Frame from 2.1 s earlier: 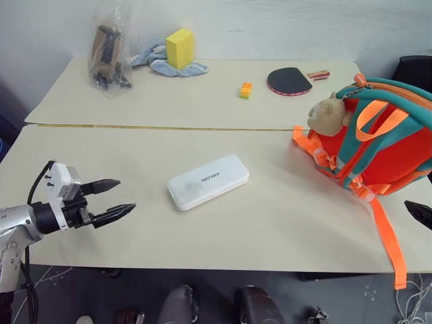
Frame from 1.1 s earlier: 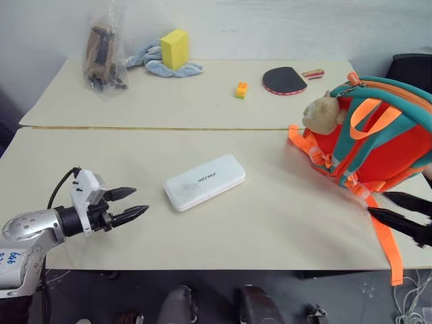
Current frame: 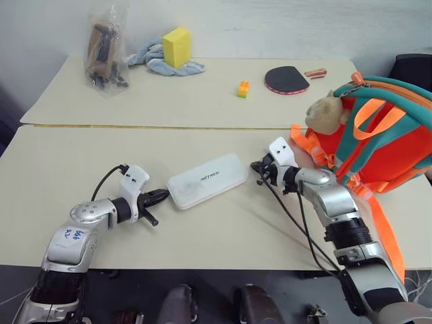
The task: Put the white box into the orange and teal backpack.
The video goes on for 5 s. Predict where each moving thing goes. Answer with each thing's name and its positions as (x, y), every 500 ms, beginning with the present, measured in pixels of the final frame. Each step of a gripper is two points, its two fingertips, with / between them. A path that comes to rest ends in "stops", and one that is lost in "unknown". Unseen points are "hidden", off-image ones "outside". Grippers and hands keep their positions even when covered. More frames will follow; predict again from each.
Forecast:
white box: (208, 182) (203, 181) (203, 183) (210, 179) (213, 181) (214, 178) (216, 175) (229, 164) (238, 134) (229, 109) (217, 97)
orange and teal backpack: (377, 137) (377, 137) (377, 137) (377, 137) (377, 137) (377, 137) (377, 137) (377, 137) (377, 137) (376, 136) (363, 142)
beige plush zipper charm: (327, 116) (327, 116) (327, 116) (327, 116) (327, 116) (327, 116) (327, 116) (327, 116) (327, 116) (326, 115) (308, 124)
left gripper: (169, 193)/(167, 191) (173, 194)/(171, 191) (162, 183)/(160, 180) (176, 178)/(174, 174) (169, 180)/(161, 169) (185, 177)/(178, 171) (200, 174)/(194, 174) (215, 167)/(209, 169) (221, 143)/(216, 145) (215, 122)/(211, 125) (205, 111)/(202, 114)
right gripper: (250, 165)/(252, 163) (244, 188)/(247, 186) (256, 190)/(258, 188) (251, 186)/(253, 184) (257, 188)/(259, 186) (258, 186)/(260, 184) (259, 184)/(261, 182) (290, 194)/(299, 190) (338, 188)/(363, 183) (334, 149)/(364, 151) (315, 153)/(335, 153)

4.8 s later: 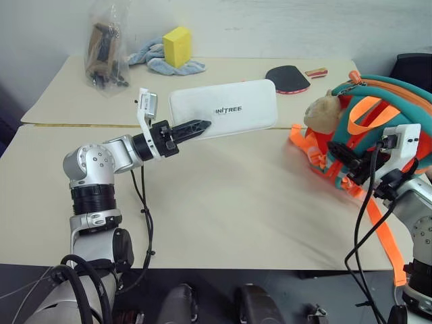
white box: (223, 110) (207, 78) (231, 100) (259, 129) (270, 127) (259, 119) (271, 109) (278, 120) (282, 127) hidden hidden
orange and teal backpack: (374, 135) (346, 153) (342, 184) (350, 186) (353, 184) (356, 182) (355, 181) (355, 181) (356, 181) (354, 186) (353, 191)
beige plush zipper charm: (324, 114) (284, 139) (288, 182) (297, 180) (294, 173) (303, 170) (300, 169) (295, 170) (293, 169) (294, 173) (294, 177)
left gripper: (211, 123)/(207, 126) (196, 94)/(193, 97) (203, 117)/(200, 117) (232, 144)/(231, 138) (242, 142)/(241, 135) (234, 133)/(232, 128) (244, 124)/(242, 119) (252, 132)/(250, 126) (258, 136)/(257, 130) (258, 148)/(264, 130) (259, 159)/(271, 130)
right gripper: (327, 143)/(348, 146) (298, 167)/(317, 165) (331, 211)/(344, 205) (327, 210)/(341, 204) (321, 210)/(335, 204) (329, 207)/(343, 202) (328, 210)/(341, 205) (323, 216)/(338, 209) (321, 219)/(336, 213) (317, 220)/(332, 213) (313, 220)/(329, 214)

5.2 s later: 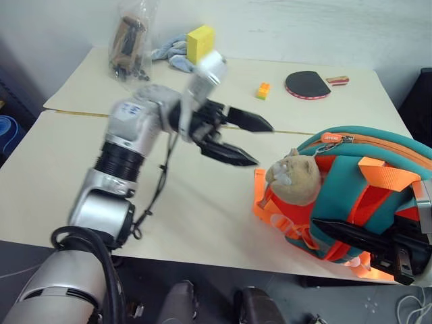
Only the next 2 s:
orange and teal backpack: (352, 193) (351, 192) (348, 189) (345, 184) (347, 183)
beige plush zipper charm: (294, 179) (300, 178) (278, 168) (244, 170) (250, 186)
left gripper: (259, 163)/(273, 130) (292, 187)/(300, 163) (273, 172)/(274, 160) (238, 172)/(239, 162) (244, 189)/(245, 178)
right gripper: (312, 220)/(327, 215) (311, 218)/(326, 213) (324, 218)/(338, 213) (341, 218)/(354, 213) (341, 215)/(354, 210)

